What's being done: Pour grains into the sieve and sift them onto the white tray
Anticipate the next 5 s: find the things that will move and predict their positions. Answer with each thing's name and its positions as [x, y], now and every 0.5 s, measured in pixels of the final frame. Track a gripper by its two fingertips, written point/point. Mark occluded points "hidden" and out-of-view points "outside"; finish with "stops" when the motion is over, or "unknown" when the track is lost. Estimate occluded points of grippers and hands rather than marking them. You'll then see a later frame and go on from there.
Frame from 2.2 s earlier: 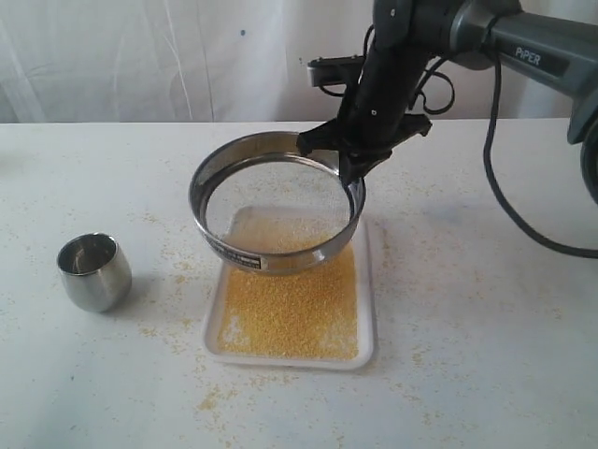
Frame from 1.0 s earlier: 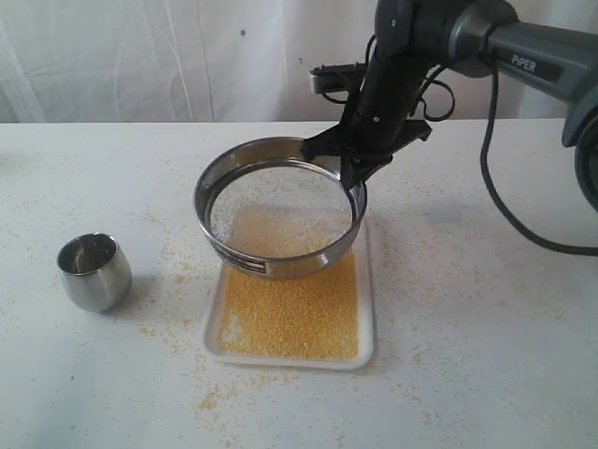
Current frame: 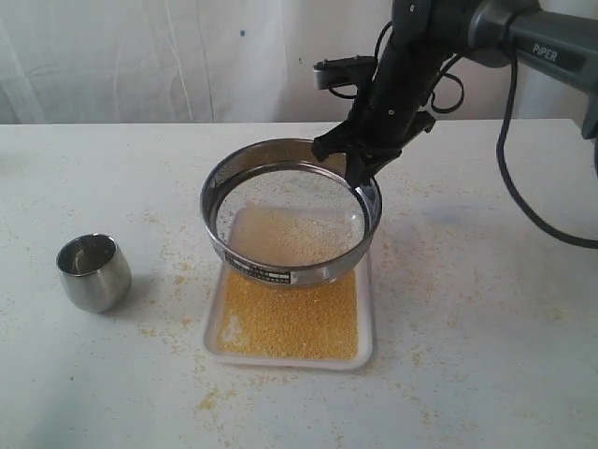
round steel sieve: [292, 213] [303, 208] [315, 202] [320, 197] [304, 207] [284, 220] [307, 203] [301, 216] [274, 222] [291, 221] [303, 210]
robot's right gripper: [348, 186]/[351, 185] [384, 171]/[387, 170] [343, 196]/[345, 195] [361, 182]/[363, 181] [376, 181]/[378, 181] [354, 186]/[357, 185] [372, 174]/[375, 173] [338, 195]/[340, 194] [365, 181]/[368, 180] [358, 188]/[360, 187] [362, 182]/[364, 181]

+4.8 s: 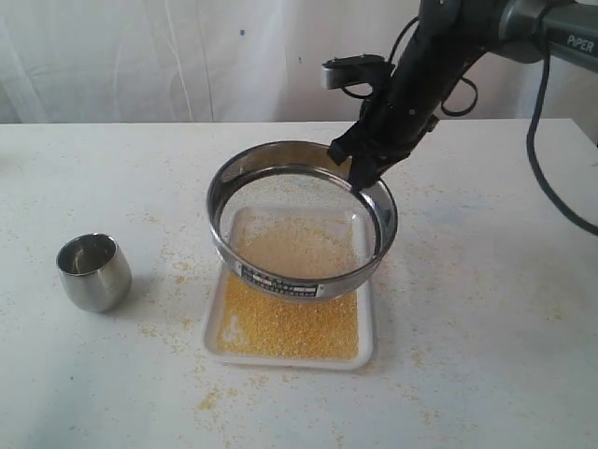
round steel sieve: [302, 221] [304, 195] [302, 223] [291, 213] [293, 217] [295, 221] [288, 223] [276, 224] [304, 213] [301, 209] [329, 207]
robot's right gripper: [352, 188]/[355, 187] [364, 177]/[367, 177] [363, 188]/[365, 187] [341, 186]/[343, 185] [342, 177]/[345, 176] [385, 174]/[387, 173] [366, 180]/[369, 179] [340, 189]/[343, 188] [370, 182]/[373, 181] [391, 173]/[393, 172] [400, 186]/[403, 185]

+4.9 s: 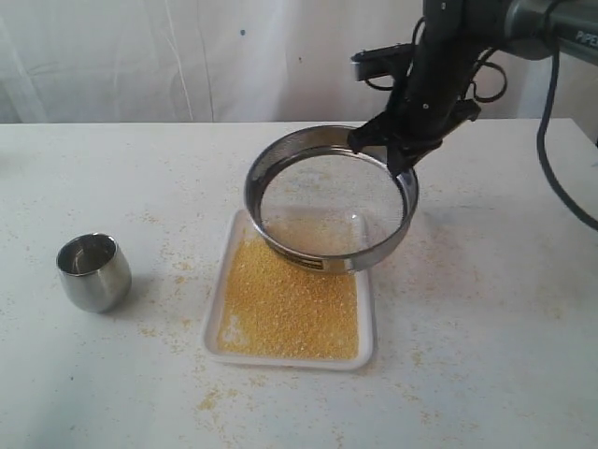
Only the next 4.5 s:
round steel sieve: [332, 199] [319, 240] [301, 258] [294, 270] stops
robot's right gripper: [392, 175]/[395, 174] [375, 213]/[378, 212] [357, 235]/[360, 235] [329, 210]/[361, 203] [392, 193]/[405, 189] [546, 285]/[546, 285] outside outside stops

